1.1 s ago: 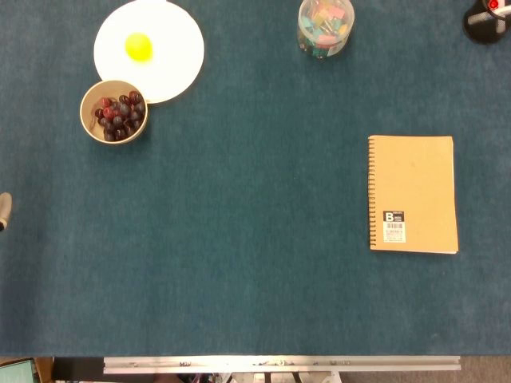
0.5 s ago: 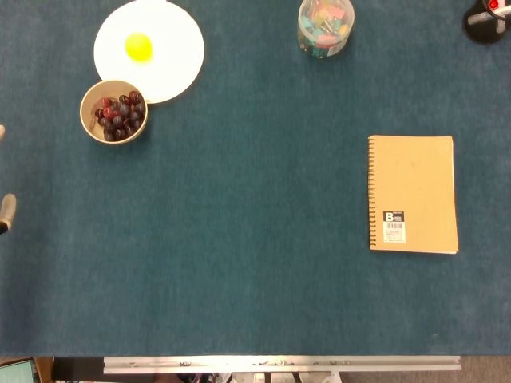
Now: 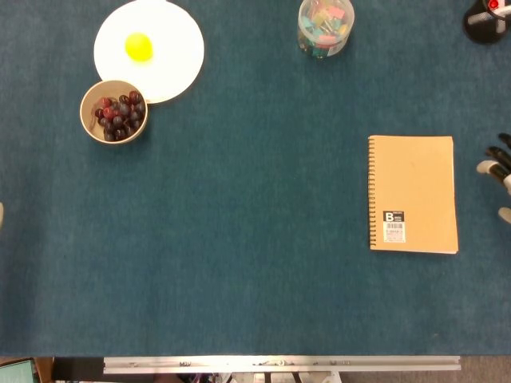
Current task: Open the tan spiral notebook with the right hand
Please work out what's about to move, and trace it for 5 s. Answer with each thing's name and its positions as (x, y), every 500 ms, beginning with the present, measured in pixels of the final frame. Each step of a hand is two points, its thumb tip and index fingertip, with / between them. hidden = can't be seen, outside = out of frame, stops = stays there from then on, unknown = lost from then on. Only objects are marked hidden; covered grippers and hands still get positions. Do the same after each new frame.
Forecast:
tan spiral notebook: (413, 194) (413, 194) (413, 194) (402, 191) (381, 188) (366, 188) (386, 184) (404, 184) (388, 186) (368, 190) (368, 190)
right robot hand: (500, 211)/(478, 168) (475, 207)/(452, 167) (458, 198)/(434, 160) (443, 192)/(420, 163) (422, 186)/(401, 160) (403, 175)/(394, 162) (421, 170)/(412, 158) (407, 170)/(395, 160) (343, 171)/(321, 160) (311, 172)/(278, 153) (355, 154)/(329, 129)

